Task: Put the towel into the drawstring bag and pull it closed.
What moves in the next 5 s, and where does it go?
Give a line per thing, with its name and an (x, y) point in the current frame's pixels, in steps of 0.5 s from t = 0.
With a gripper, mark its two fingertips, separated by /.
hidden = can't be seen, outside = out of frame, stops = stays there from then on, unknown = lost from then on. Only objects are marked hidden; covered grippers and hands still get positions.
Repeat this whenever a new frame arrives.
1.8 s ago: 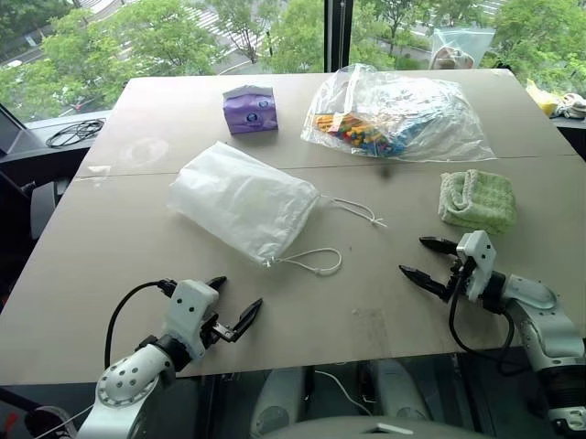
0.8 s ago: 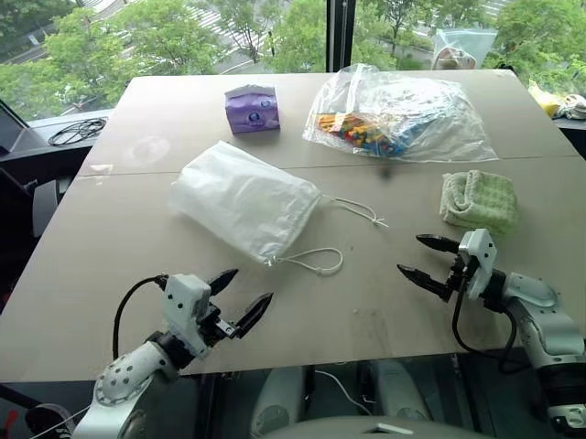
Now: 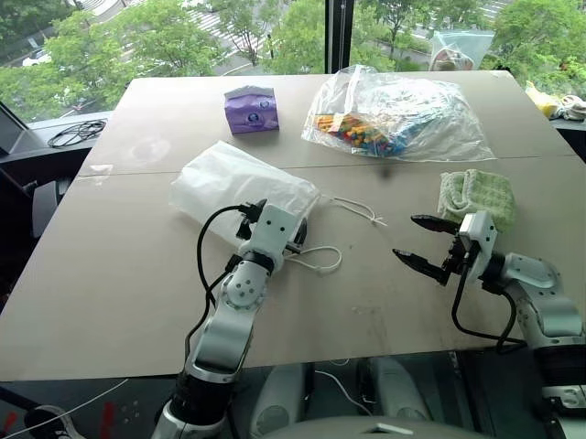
white drawstring bag: (244, 200) (244, 199) (234, 196) (226, 193) (239, 188) (249, 182) (249, 178) (249, 175) (254, 174) (259, 172) (287, 178)
green towel: (477, 201) (477, 201) (477, 201) (477, 201) (477, 201) (482, 200) (490, 198) (484, 196) (430, 190) (369, 177) (343, 221)
left gripper: (266, 199)/(305, 217) (265, 200)/(299, 222) (254, 200)/(285, 222) (256, 205)/(272, 217) (270, 199)/(275, 202) (276, 186)/(280, 188) (274, 175)/(279, 177) (273, 168)/(278, 170) (272, 168)/(278, 170) (270, 165)/(276, 166) (289, 170)/(294, 173)
right gripper: (392, 250)/(410, 218) (392, 246)/(411, 214) (389, 243)/(409, 211) (387, 240)/(406, 208) (397, 219)/(422, 193) (428, 203)/(453, 185) (467, 199)/(486, 187) (480, 196)/(492, 189) (424, 192)/(432, 185) (370, 185)/(375, 178) (346, 230)/(351, 223)

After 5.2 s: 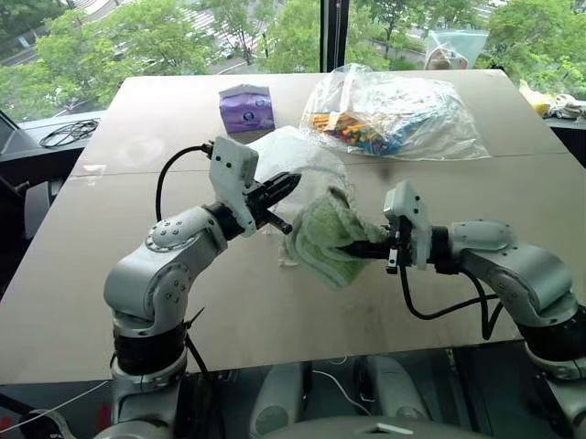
white drawstring bag: (298, 181) (303, 184) (308, 187) (294, 168) (289, 169) (299, 99) (300, 116) (303, 151) (305, 168) (307, 174) (308, 178)
green towel: (332, 239) (326, 239) (320, 239) (318, 226) (314, 223) (328, 169) (321, 166) (321, 177) (321, 180) (319, 182) (317, 184)
left gripper: (297, 173)/(301, 176) (305, 183)/(309, 186) (313, 194)/(318, 197) (315, 190)/(319, 193) (316, 186)/(321, 189) (327, 192)/(331, 195) (350, 185)/(354, 189) (337, 163)/(341, 166) (320, 146)/(324, 149) stops
right gripper: (337, 248)/(342, 241) (330, 247)/(334, 240) (322, 247)/(327, 240) (317, 228)/(322, 222) (306, 228)/(311, 222) (330, 173)/(334, 167) (330, 171)/(336, 166) (319, 177)/(327, 170) (308, 179)/(319, 174) (319, 186)/(332, 182) (330, 200)/(346, 192)

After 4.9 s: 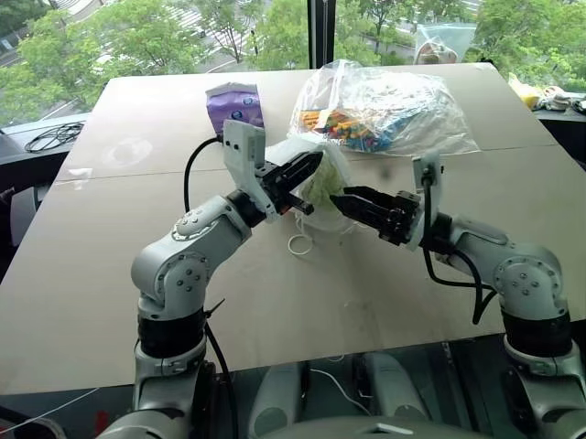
white drawstring bag: (309, 178) (307, 176) (307, 176) (304, 179) (298, 184) (295, 188) (295, 189) (291, 190) (291, 185) (297, 170) (295, 154)
green towel: (318, 184) (316, 183) (315, 182) (313, 187) (307, 199) (303, 209) (305, 209) (301, 211) (302, 206) (308, 191) (300, 165)
left gripper: (320, 150)/(323, 153) (314, 146)/(318, 148) (312, 145)/(315, 147) (303, 160)/(314, 164) (288, 198)/(302, 209) (275, 224)/(292, 240) (292, 234)/(301, 244) (290, 238)/(295, 243) (248, 233)/(252, 235) (195, 211)/(200, 211) (114, 177)/(119, 176)
right gripper: (329, 196)/(343, 189) (336, 218)/(358, 202) (343, 218)/(356, 208) (358, 197)/(362, 194) (372, 179)/(376, 174) (383, 164)/(387, 159) (381, 164)/(386, 160) (381, 165)/(385, 160) (390, 158)/(395, 154) (398, 152)/(402, 149) (418, 144)/(422, 141)

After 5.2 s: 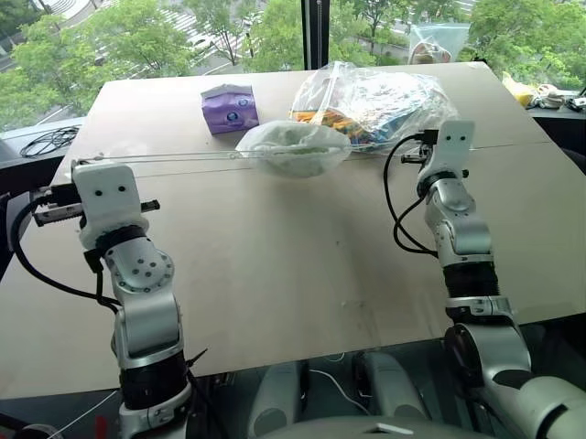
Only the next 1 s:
white drawstring bag: (294, 147) (296, 156) (300, 164)
green towel: (296, 154) (300, 166) (303, 180)
left gripper: (78, 162)/(83, 161) (62, 187)/(68, 185) (130, 195)/(152, 195)
right gripper: (427, 140)/(431, 138) (472, 149)/(477, 149) (422, 182)/(433, 172)

